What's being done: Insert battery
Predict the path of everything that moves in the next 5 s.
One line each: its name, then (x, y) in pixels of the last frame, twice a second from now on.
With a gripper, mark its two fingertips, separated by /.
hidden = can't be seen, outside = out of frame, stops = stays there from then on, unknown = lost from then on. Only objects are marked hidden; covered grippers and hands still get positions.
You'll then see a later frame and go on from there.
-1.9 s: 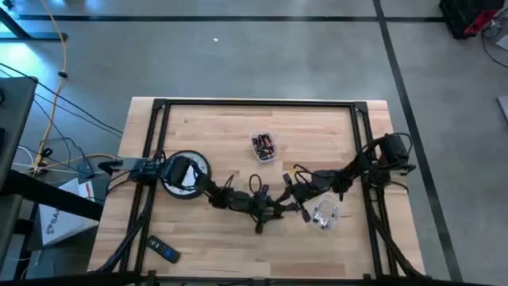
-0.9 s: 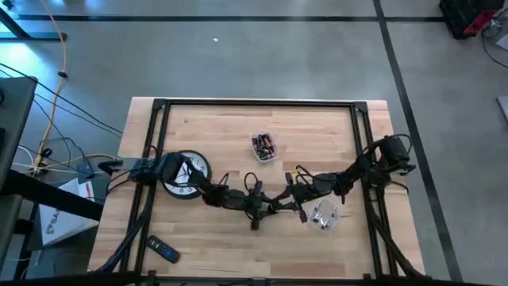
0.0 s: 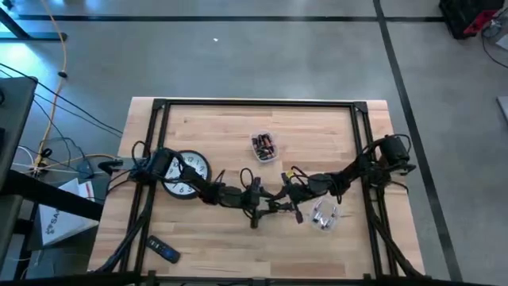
clear plastic tub with silver batteries: (325, 214) (325, 214) (325, 214) (325, 214) (324, 214) (324, 213) (319, 186) (303, 160) (297, 151) stops
black flashlight body: (271, 204) (271, 204) (271, 204) (270, 204) (270, 201) (271, 196) (257, 208) (248, 213) (240, 211) (241, 207) (243, 204)
left gripper: (275, 200)/(275, 211) (276, 200)/(276, 210) (277, 201)/(277, 210) (278, 201)/(277, 210) (279, 199)/(277, 208) (281, 194)/(279, 203) (266, 206)/(264, 215) (256, 210)/(256, 219) (248, 207)/(248, 216) (249, 203)/(251, 211) (251, 199)/(252, 208)
right gripper: (271, 199)/(276, 207) (270, 199)/(276, 207) (270, 199)/(277, 207) (280, 197)/(282, 208) (301, 199)/(300, 212) (320, 210)/(325, 219) (315, 187)/(321, 191) (296, 172)/(301, 178) (286, 189)/(286, 200) (274, 205)/(272, 216) (264, 206)/(261, 217)

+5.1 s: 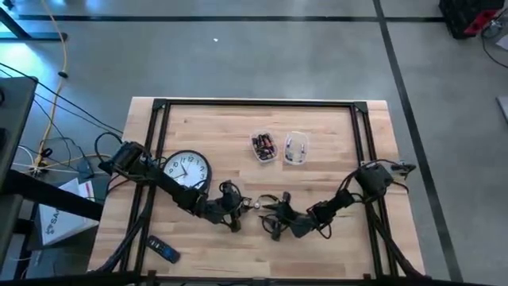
left gripper: (251, 199)/(252, 207) (250, 200)/(252, 209) (240, 199)/(243, 207) (240, 196)/(242, 205) (240, 196)/(243, 204) (240, 197)/(242, 205) (242, 198)/(244, 206) stops
right gripper: (262, 206)/(259, 216) (261, 207)/(260, 218) (257, 202)/(257, 212) (257, 201)/(257, 211) (258, 202)/(258, 212) (259, 203)/(259, 214) (258, 207)/(258, 220) (257, 213)/(257, 229) (260, 209)/(260, 224) (260, 207)/(260, 221) (260, 206)/(260, 219)

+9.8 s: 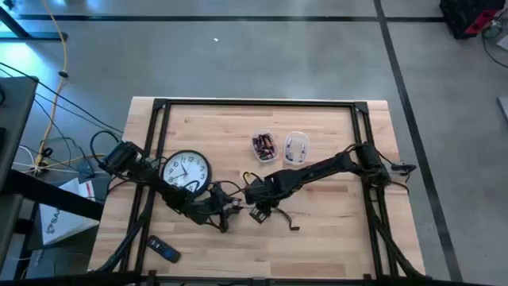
flashlight cap with wrist strap: (281, 216) (281, 216) (282, 217) (282, 217) (282, 217) (281, 217) (281, 218) (273, 221) (265, 216) (262, 211) (260, 205)
black flashlight body: (234, 204) (234, 204) (234, 204) (234, 204) (234, 204) (234, 204) (234, 204) (234, 204) (234, 204) (241, 205) (247, 205)
left gripper: (241, 199)/(244, 207) (241, 199)/(244, 207) (241, 199)/(244, 207) (241, 199)/(244, 207) (241, 199)/(244, 207) (241, 199)/(244, 207) (241, 199)/(244, 207) (241, 199)/(244, 207) (242, 200)/(245, 208) (248, 201)/(250, 209) (255, 202)/(256, 210)
right gripper: (268, 204)/(260, 211) (268, 205)/(262, 213) (268, 205)/(262, 213) (268, 204)/(261, 212) (268, 204)/(261, 211) (268, 204)/(261, 211) (268, 204)/(261, 211) (267, 205)/(263, 210) (264, 205)/(260, 209) (260, 199)/(258, 205) (255, 193)/(256, 200)

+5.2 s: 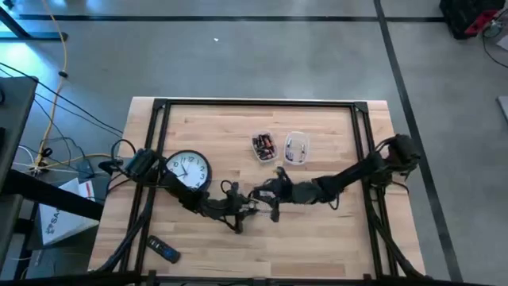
right gripper: (253, 191)/(256, 199) (252, 201)/(256, 207) (254, 204)/(258, 210) (255, 206)/(260, 213) (255, 206)/(259, 212) (254, 205)/(258, 211) stops

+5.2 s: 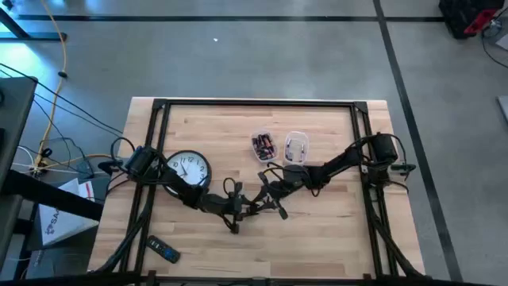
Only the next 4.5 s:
flashlight cap with wrist strap: (257, 207) (255, 203) (253, 202) (251, 201) (249, 199) (248, 198) (246, 196) (244, 194) (245, 195) (248, 197)
black flashlight body: (249, 207) (249, 203) (247, 202) (245, 201) (243, 200) (241, 198) stops
left gripper: (256, 204)/(257, 214) (256, 199)/(257, 208) (253, 198)/(255, 207) (250, 197)/(253, 207) (248, 196)/(250, 205) (246, 194)/(248, 203) (243, 192)/(247, 200) (240, 189)/(245, 198) (240, 190)/(246, 198) (243, 192)/(247, 201)
right gripper: (251, 203)/(256, 209) (248, 197)/(253, 205) (246, 196)/(251, 204) (244, 195)/(249, 203) (242, 193)/(246, 201) (240, 191)/(244, 199) (238, 189)/(241, 197) (235, 188)/(238, 196) (237, 189)/(240, 197) (241, 191)/(244, 200)

